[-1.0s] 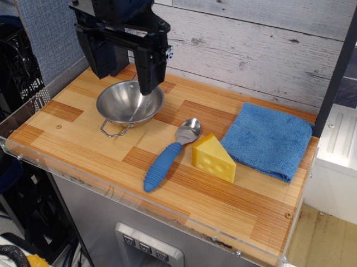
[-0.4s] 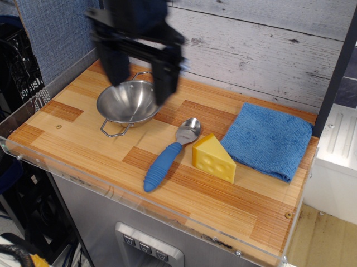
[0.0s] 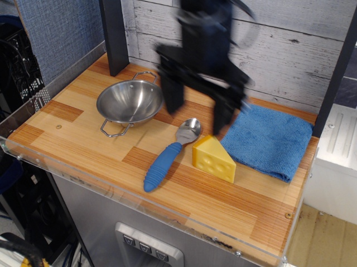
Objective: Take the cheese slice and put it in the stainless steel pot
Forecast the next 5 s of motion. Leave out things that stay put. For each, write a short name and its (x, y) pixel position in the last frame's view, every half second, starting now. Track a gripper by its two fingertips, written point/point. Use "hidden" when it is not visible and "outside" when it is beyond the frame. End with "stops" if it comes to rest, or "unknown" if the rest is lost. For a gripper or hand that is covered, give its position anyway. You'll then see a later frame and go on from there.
yellow cheese wedge: (213, 158) (213, 158) (213, 158) (213, 158) (213, 158) (216, 156) (225, 148) (223, 130) (203, 78) (151, 59) (113, 71)
black robot gripper: (173, 111)/(218, 132) (206, 145)/(254, 157) (224, 171)/(273, 175) (208, 171)/(254, 165) (202, 187)/(245, 180) (216, 188)/(244, 187) (224, 187)/(232, 187) (221, 169)/(230, 169) (191, 118)/(199, 118) (124, 89)/(131, 90) (81, 99)/(88, 101)

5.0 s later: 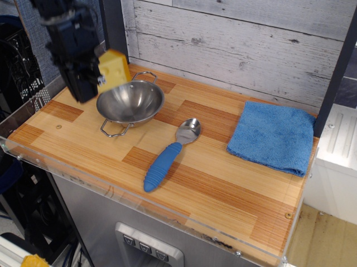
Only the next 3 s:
yellow cheese wedge: (113, 71) (125, 95) (135, 106) stops
black robot gripper: (81, 99)/(88, 101) (97, 120)/(103, 122) (109, 116)/(118, 118) (90, 46)/(120, 54) (85, 36)/(121, 44) (87, 42)/(123, 51) (87, 43)/(124, 52)

